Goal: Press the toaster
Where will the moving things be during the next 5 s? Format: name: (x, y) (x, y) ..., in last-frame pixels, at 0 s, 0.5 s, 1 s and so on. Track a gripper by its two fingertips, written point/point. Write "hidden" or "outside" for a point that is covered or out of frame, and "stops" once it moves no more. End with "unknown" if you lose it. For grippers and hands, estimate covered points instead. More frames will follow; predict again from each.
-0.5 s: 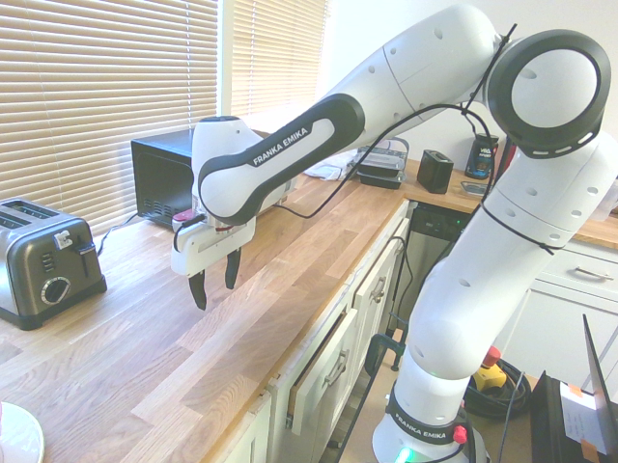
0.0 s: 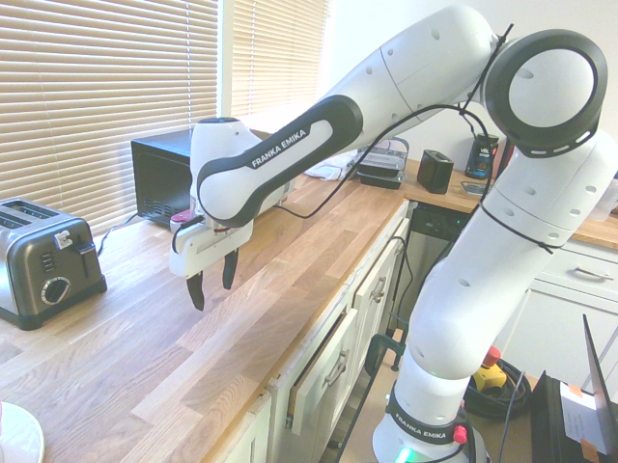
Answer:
black toaster lever: (87, 249) (87, 249) (87, 249) (87, 249) (87, 249) (87, 249) (88, 251) (88, 255) (90, 263) stops
robot gripper: (201, 311)/(227, 289) (149, 291)/(177, 273) (98, 270)/(128, 257) (50, 251)/(81, 242) (65, 246)/(79, 241) (76, 245)/(80, 243) (81, 249)/(85, 247) (86, 253)/(89, 251) (90, 260)/(94, 258) (91, 263)/(95, 261) (87, 265)/(91, 263)

